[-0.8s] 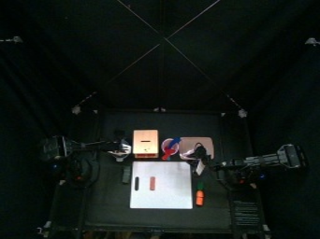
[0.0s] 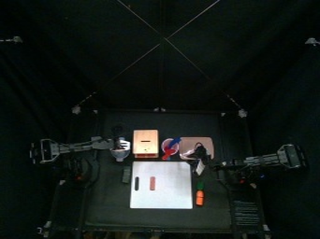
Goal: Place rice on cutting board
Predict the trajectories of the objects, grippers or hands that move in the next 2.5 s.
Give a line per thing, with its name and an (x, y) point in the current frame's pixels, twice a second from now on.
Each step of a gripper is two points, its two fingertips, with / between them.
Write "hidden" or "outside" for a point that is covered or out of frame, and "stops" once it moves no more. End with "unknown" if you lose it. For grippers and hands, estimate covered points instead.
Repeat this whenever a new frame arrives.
white rice piece: (124, 147) (127, 147) (139, 157) (151, 170) (161, 181) (168, 185)
robot's left gripper: (120, 146)/(129, 147) (123, 149)/(132, 149) (135, 160)/(143, 161) (141, 173)/(150, 174) (153, 182)/(162, 183) (158, 183)/(167, 185)

